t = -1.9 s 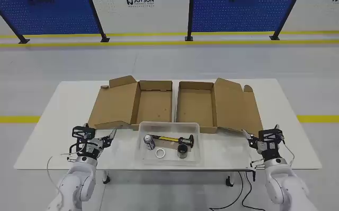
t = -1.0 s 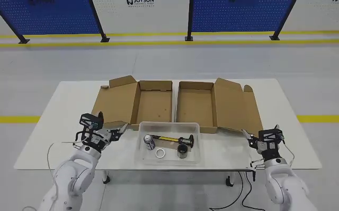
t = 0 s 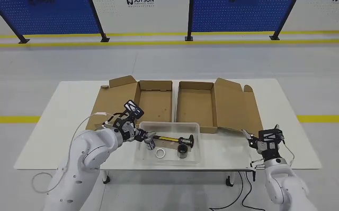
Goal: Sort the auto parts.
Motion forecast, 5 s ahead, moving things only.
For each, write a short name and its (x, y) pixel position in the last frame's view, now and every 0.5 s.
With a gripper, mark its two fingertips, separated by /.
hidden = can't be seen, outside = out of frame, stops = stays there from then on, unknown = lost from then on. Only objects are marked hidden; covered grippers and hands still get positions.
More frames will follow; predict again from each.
small spray can: (149, 142) (149, 142) (149, 143) (149, 143) (149, 143) (148, 143) (148, 143) (153, 139) (160, 142) (155, 127) (150, 112)
robot's left gripper: (134, 113)/(155, 134) (133, 110)/(156, 131) (141, 112)/(159, 134) (142, 121)/(155, 146) (144, 126)/(153, 146) (146, 129)/(153, 148) (149, 136)/(152, 145) (153, 131)/(156, 141) (160, 134)/(163, 145) (156, 124)/(161, 135) (148, 102)/(154, 110)

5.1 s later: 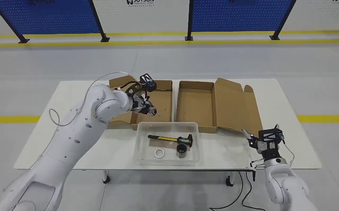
robot's left gripper: (147, 101)/(154, 109) (144, 102)/(151, 108) (143, 102)/(149, 108) (143, 103)/(149, 110) (138, 99)/(152, 113) (142, 87)/(159, 105) (156, 101)/(172, 124) (171, 122)/(181, 144) (178, 129)/(184, 145) (176, 133)/(181, 147) (176, 137)/(179, 149)

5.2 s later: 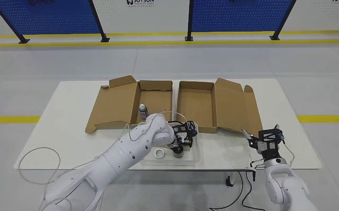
jar with black lid: (178, 151) (179, 149) (179, 142) (178, 137) (174, 134) (171, 118) (168, 111) (166, 112) (165, 114) stops
robot's left gripper: (176, 139)/(179, 150) (178, 144)/(178, 145) (179, 138)/(179, 139) (175, 132)/(176, 132) (173, 135)/(174, 136) (168, 112)/(168, 112) (167, 106)/(167, 106) (164, 107)/(165, 108) (163, 111)/(164, 112) (162, 113)/(163, 114) (162, 110)/(165, 115)

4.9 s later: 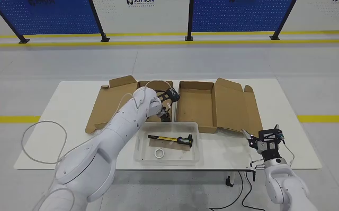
robot's left gripper: (162, 110)/(165, 115) (166, 103)/(169, 108) (171, 102)/(175, 109) (164, 115)/(169, 123) (162, 128)/(166, 136) (161, 137)/(164, 144) (157, 141)/(161, 150) (157, 144)/(160, 153) (157, 144)/(160, 153) (157, 145)/(160, 153) (159, 148)/(159, 148)

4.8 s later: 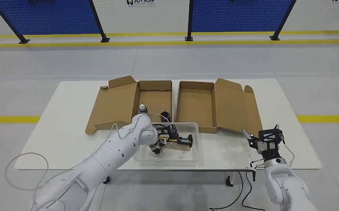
white tape roll: (160, 153) (162, 148) (165, 147) (168, 146) (170, 143) (169, 135) (176, 120) (185, 114) (189, 113) (189, 114) (188, 116)
robot's left gripper: (158, 147)/(159, 151) (161, 144)/(161, 145) (166, 135)/(167, 135) (173, 138)/(173, 139) (170, 140)/(170, 140) (168, 133)/(168, 133) (175, 116)/(175, 116) (183, 108)/(184, 109) (188, 109)/(188, 110) (187, 111)/(188, 111) (186, 113)/(187, 114)

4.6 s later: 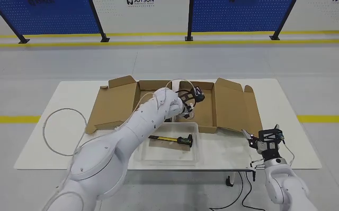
white tape roll: (189, 114) (187, 117) (186, 119) (185, 121) (186, 123) stops
robot's left gripper: (188, 111)/(188, 111) (186, 113)/(186, 114) (185, 116)/(185, 117) (182, 117)/(182, 118) (181, 117)/(183, 120) (183, 114)/(187, 119) (188, 97)/(193, 104) (188, 86)/(195, 94) (184, 91)/(193, 101) (152, 92)/(168, 105) (101, 93)/(131, 103)

